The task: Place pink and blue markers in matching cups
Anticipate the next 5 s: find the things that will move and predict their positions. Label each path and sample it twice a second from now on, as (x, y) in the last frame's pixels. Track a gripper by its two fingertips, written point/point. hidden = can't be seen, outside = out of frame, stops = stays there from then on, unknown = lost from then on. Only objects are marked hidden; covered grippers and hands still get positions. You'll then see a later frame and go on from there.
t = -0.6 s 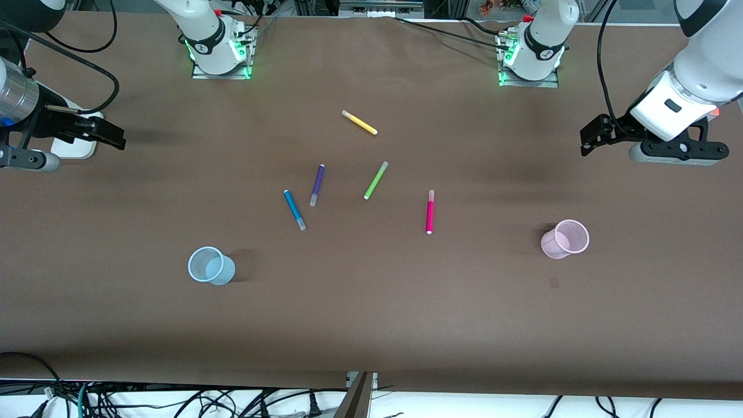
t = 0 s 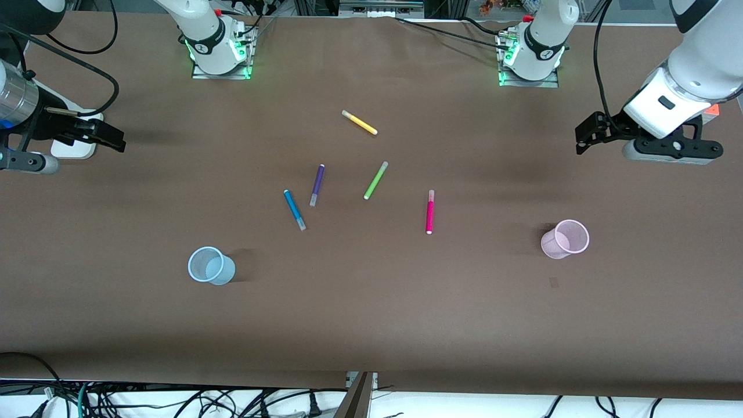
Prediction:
blue marker: (295, 210) (295, 210) (295, 210) (295, 210) (295, 210) (295, 210) hidden hidden hidden (201, 264) (205, 267)
pink marker: (430, 211) (430, 211) (430, 211) (430, 211) (430, 211) (430, 211) (430, 211) (429, 212) (428, 212) (492, 228) hidden
robot's left gripper: (579, 151)/(623, 154) (544, 151)/(588, 159) (491, 172)/(527, 184) (436, 188)/(465, 204) (420, 196)/(445, 212) (417, 190)/(443, 204) (416, 188)/(441, 201) (423, 194)/(433, 199) (433, 195)/(438, 198) (505, 204)/(510, 208) (600, 210)/(604, 216)
robot's right gripper: (75, 142)/(121, 148) (98, 160)/(143, 165) (214, 203)/(252, 198) (253, 229)/(286, 223) (275, 233)/(306, 226) (287, 229)/(307, 223) (295, 226)/(301, 225) (297, 242)/(302, 240) (242, 258)/(247, 253) (215, 270)/(217, 264) (223, 270)/(225, 263)

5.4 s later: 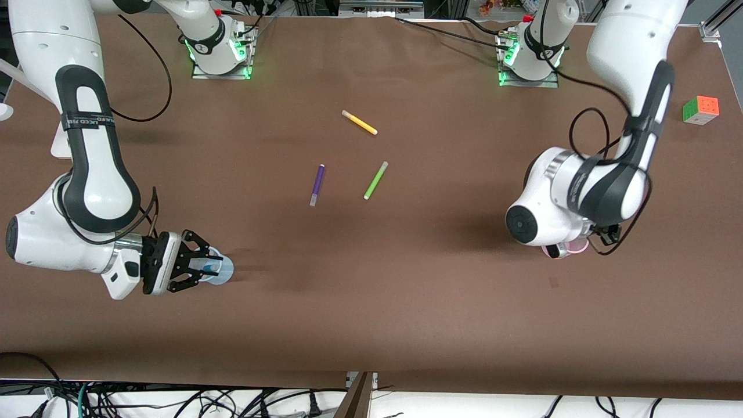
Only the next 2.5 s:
robot's left gripper: (616, 209)/(619, 215) (601, 210)/(605, 219) (581, 201)/(600, 231) (587, 185)/(625, 208) (622, 184)/(673, 191) (605, 164)/(652, 170)
robot's right gripper: (217, 273)/(221, 260) (188, 266)/(211, 240) (163, 232)/(199, 221) (111, 188)/(153, 184) (65, 134)/(113, 134) (69, 131)/(116, 131)

